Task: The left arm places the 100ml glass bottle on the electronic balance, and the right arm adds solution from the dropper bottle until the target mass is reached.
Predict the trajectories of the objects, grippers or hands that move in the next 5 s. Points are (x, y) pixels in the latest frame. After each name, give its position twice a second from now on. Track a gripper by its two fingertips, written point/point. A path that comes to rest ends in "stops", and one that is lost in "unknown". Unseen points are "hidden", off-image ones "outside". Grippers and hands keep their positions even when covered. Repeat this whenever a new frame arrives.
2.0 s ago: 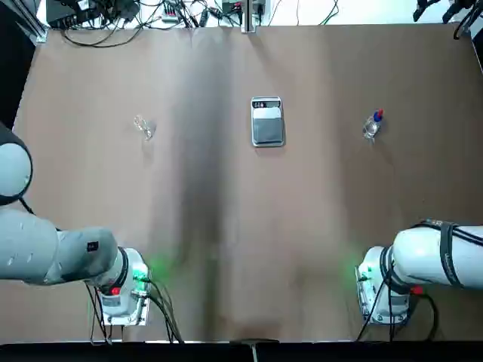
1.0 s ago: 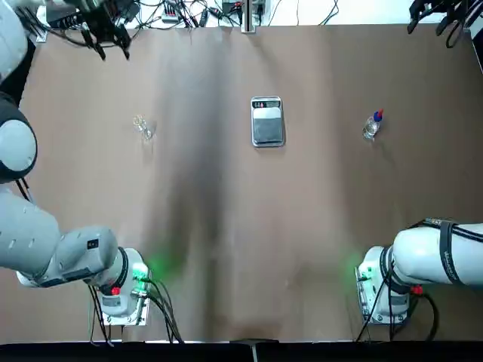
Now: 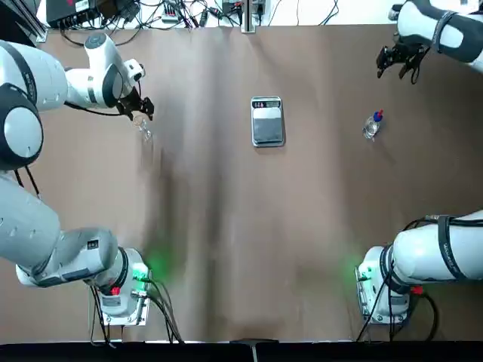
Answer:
clear glass bottle: (143, 127) (143, 127) (143, 127) (143, 127) (146, 111) (166, 93) (199, 86) (227, 89) (242, 98) (254, 106) (260, 112)
left gripper: (133, 121)/(151, 120) (134, 123)/(150, 123) (134, 125)/(146, 125) (134, 123)/(146, 123) (138, 107)/(150, 107) (158, 89)/(171, 88) (192, 82)/(206, 80) (220, 86)/(233, 83) (236, 97)/(248, 94) (248, 105)/(260, 102) (254, 111)/(266, 109)
right gripper: (379, 78)/(401, 78) (375, 95)/(392, 95) (376, 109)/(390, 110) (376, 114)/(387, 115) (377, 115)/(385, 115) (378, 115)/(384, 115) (379, 115)/(383, 115) (379, 115)/(383, 115) (379, 115)/(383, 115) (379, 115)/(383, 115) (380, 109)/(384, 110)

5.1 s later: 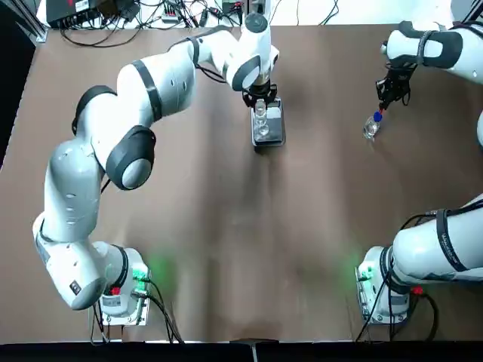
dropper with red bulb: (377, 118) (378, 117) (379, 114) (379, 111) (381, 108) (381, 107) (382, 105) (383, 102) (384, 100) (385, 97) (386, 92)
left gripper: (254, 112)/(266, 109) (257, 115)/(269, 112) (258, 116)/(271, 113) (251, 107)/(268, 104) (238, 88)/(260, 84) (208, 59)/(232, 57) (172, 37)/(197, 36) (138, 24)/(164, 22) (127, 21)/(153, 18) (116, 18)/(144, 15) (106, 17)/(134, 14)
right gripper: (380, 109)/(384, 109) (380, 107)/(385, 108) (381, 104)/(385, 105) (382, 101)/(386, 102) (383, 98)/(387, 99) (383, 96)/(388, 97) (384, 94)/(389, 95) (386, 91)/(390, 92) (386, 89)/(391, 89) (387, 85)/(392, 86) (388, 80)/(393, 81)

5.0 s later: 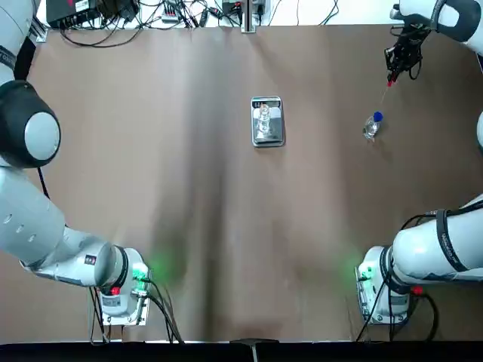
dropper with red bulb: (386, 92) (382, 87) (371, 79) (353, 77) (338, 73) (326, 71) (314, 68) (301, 67) (288, 72) (278, 78) (274, 83)
left gripper: (106, 17)/(134, 14) (99, 17)/(127, 14) (94, 16)/(122, 13) (84, 11)/(112, 9) (82, 14)/(111, 12) (84, 15)/(112, 13) (86, 16)/(114, 13) (86, 17)/(114, 14) (87, 17)/(115, 14) (90, 18)/(118, 15) (92, 19)/(120, 16)
right gripper: (388, 80)/(393, 81) (384, 74)/(390, 76) (374, 66)/(380, 69) (355, 65)/(362, 67) (340, 62)/(347, 64) (328, 59)/(335, 61) (316, 55)/(323, 58) (303, 55)/(310, 57) (290, 59)/(296, 62) (280, 66)/(286, 68) (275, 70)/(281, 73)

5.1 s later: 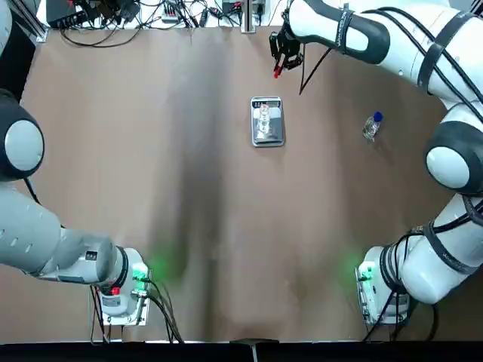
dropper with red bulb: (273, 84) (273, 85) (272, 86) (272, 86) (272, 86) (278, 78) (297, 69) (331, 62) (368, 62) (383, 76) (393, 90)
left gripper: (92, 20)/(120, 17) (92, 20)/(120, 17) (92, 20)/(120, 17) (92, 20)/(120, 17) (92, 20)/(120, 17) (92, 20)/(120, 17) (95, 20)/(123, 18) (100, 22)/(127, 20) (114, 25)/(140, 24) (132, 28)/(158, 31) (148, 31)/(174, 38)
right gripper: (274, 71)/(280, 73) (274, 73)/(279, 75) (273, 74)/(278, 75) (273, 74)/(277, 76) (273, 75)/(277, 76) (280, 67)/(284, 68) (300, 57)/(304, 59) (334, 50)/(338, 52) (372, 50)/(376, 52) (388, 63)/(392, 65) (398, 77)/(402, 79)

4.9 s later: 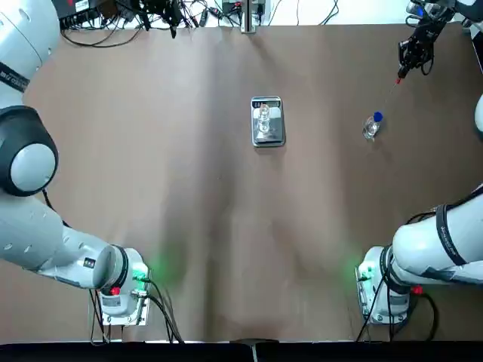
dropper with red bulb: (393, 89) (392, 96) (391, 94) (387, 95) (387, 97) (386, 100) (386, 103) (381, 112) (377, 121) stops
left gripper: (148, 31)/(174, 38) (150, 32)/(175, 39) (151, 35)/(177, 43) (151, 36)/(177, 44) (150, 36)/(176, 44) (150, 36)/(176, 44) (149, 35)/(175, 44) (152, 37)/(177, 45) (154, 38)/(179, 46) (159, 39)/(184, 47) (164, 41)/(188, 47)
right gripper: (398, 76)/(402, 78) (397, 85)/(401, 87) (396, 83)/(400, 84) (393, 83)/(397, 84) (392, 86)/(396, 87) (391, 88)/(396, 90) (391, 91)/(395, 93) (390, 92)/(395, 94) (389, 94)/(395, 96) (389, 67)/(403, 69) (390, 41)/(411, 41)

